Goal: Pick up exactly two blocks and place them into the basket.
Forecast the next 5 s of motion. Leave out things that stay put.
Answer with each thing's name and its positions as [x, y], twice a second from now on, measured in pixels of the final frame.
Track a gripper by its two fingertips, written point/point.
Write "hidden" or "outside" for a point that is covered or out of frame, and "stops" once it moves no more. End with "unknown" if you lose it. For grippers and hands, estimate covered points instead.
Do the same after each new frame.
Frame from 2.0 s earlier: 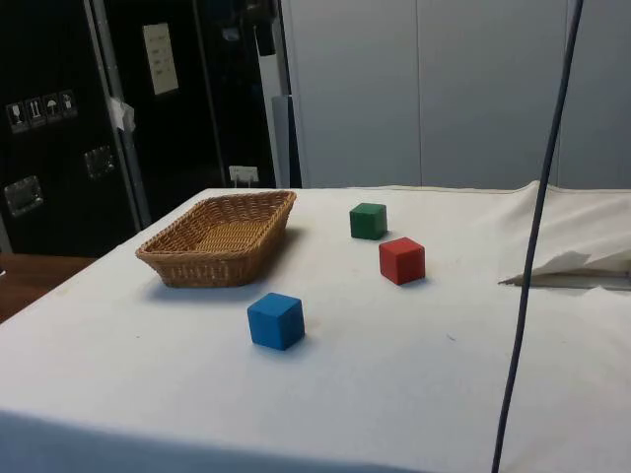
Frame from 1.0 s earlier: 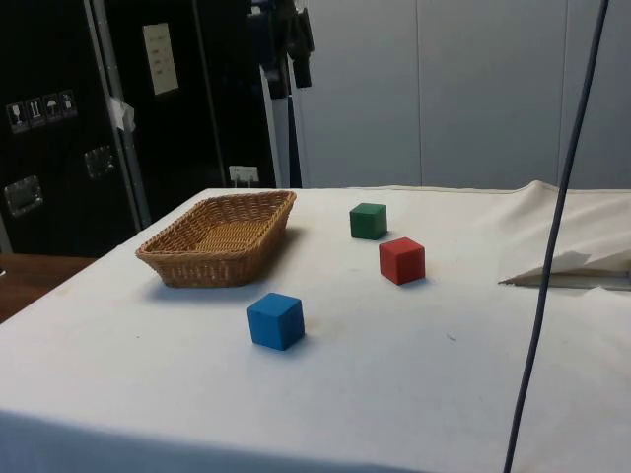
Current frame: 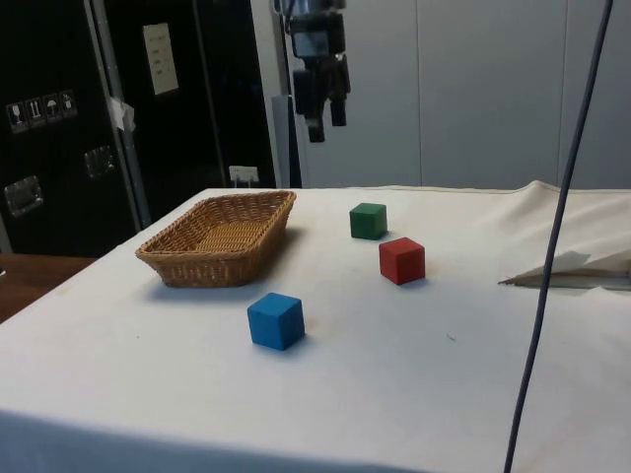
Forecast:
green cube: [369, 221] [369, 221] [369, 221] [369, 221] [369, 221] [369, 221] [363, 221] [351, 210] [333, 189] [313, 168] [296, 158]
robot gripper: [317, 140]/[339, 124] [336, 159]/[356, 142] [356, 178]/[373, 161] [361, 201]/[377, 182] [356, 219]/[373, 199] [357, 224]/[374, 204] [356, 220]/[369, 205] [346, 207]/[358, 194] [328, 186]/[340, 174] [308, 163]/[320, 152] [291, 153]/[303, 143]

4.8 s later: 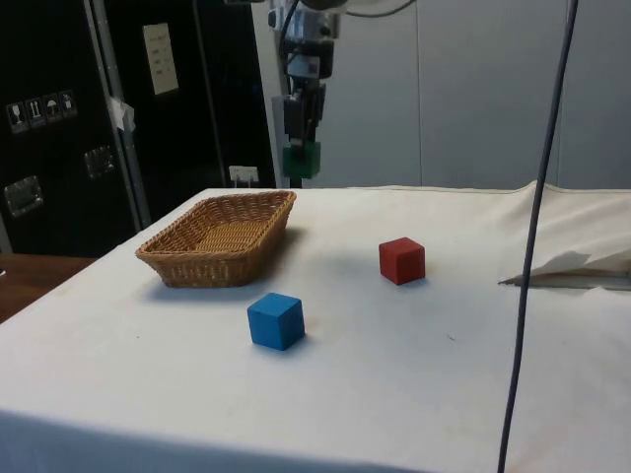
green cube: [302, 160] [288, 156] [269, 152] [250, 154] [233, 178] [218, 212] [213, 237] stops
robot gripper: [297, 155]/[309, 145] [283, 151]/[295, 141] [262, 149]/[276, 139] [241, 151]/[257, 141] [222, 178]/[239, 165] [205, 216]/[223, 199] [198, 242]/[221, 219] [196, 243]/[221, 217] [202, 215]/[228, 191] [212, 190]/[239, 169] [238, 190]/[263, 170]

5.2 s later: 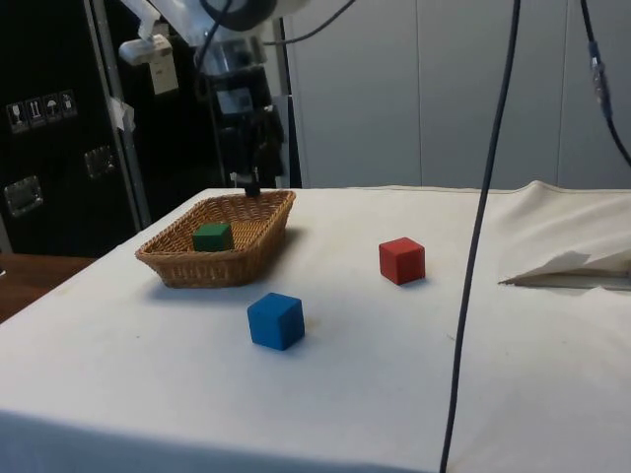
red cube: [402, 260] [402, 260] [402, 260] [402, 260] [402, 260] [402, 260] [402, 260] [402, 260] [400, 260] [394, 259] [381, 236]
robot gripper: [252, 195]/[275, 174] [292, 203]/[312, 181] [328, 204]/[346, 182] [354, 205]/[370, 185] [370, 219]/[385, 199] [385, 238]/[400, 217] [394, 250]/[406, 227] [398, 265]/[405, 241] [405, 277]/[407, 252] [402, 276]/[403, 254] [389, 253]/[390, 235]

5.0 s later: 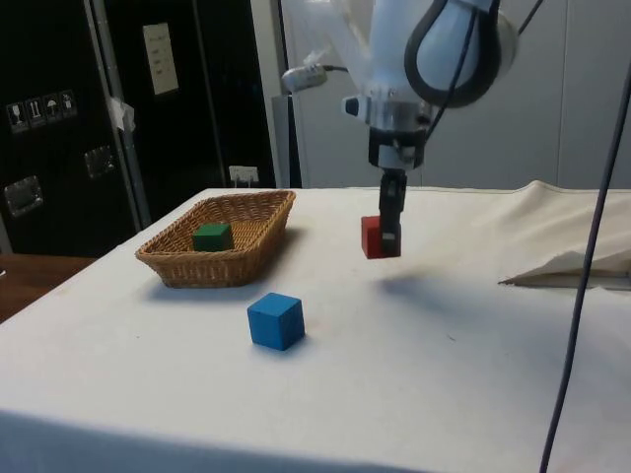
red cube: [381, 236] [349, 208] [318, 183] [290, 175] [265, 178] [247, 187] [247, 198] [247, 208] [246, 217] stops
robot gripper: [389, 253]/[390, 235] [355, 223]/[360, 206] [322, 197]/[329, 182] [293, 187]/[301, 174] [268, 190]/[276, 176] [249, 199]/[259, 184] [248, 211]/[260, 194] [247, 223]/[261, 204] [245, 230]/[261, 209] [243, 216]/[262, 197] [241, 203]/[262, 184]

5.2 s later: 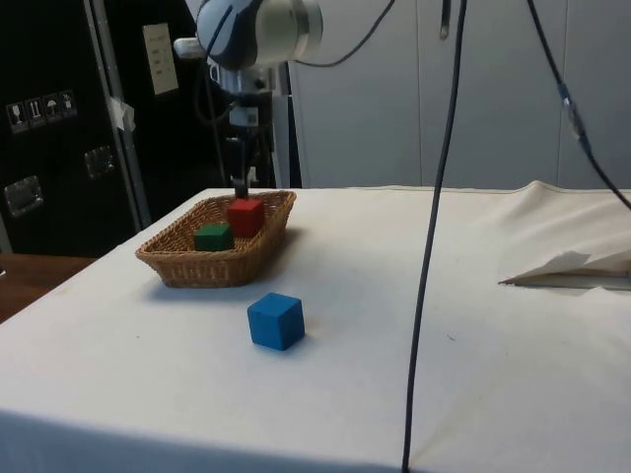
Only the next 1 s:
robot gripper: [241, 197]/[262, 179] [226, 184]/[250, 167] [213, 177]/[239, 161]

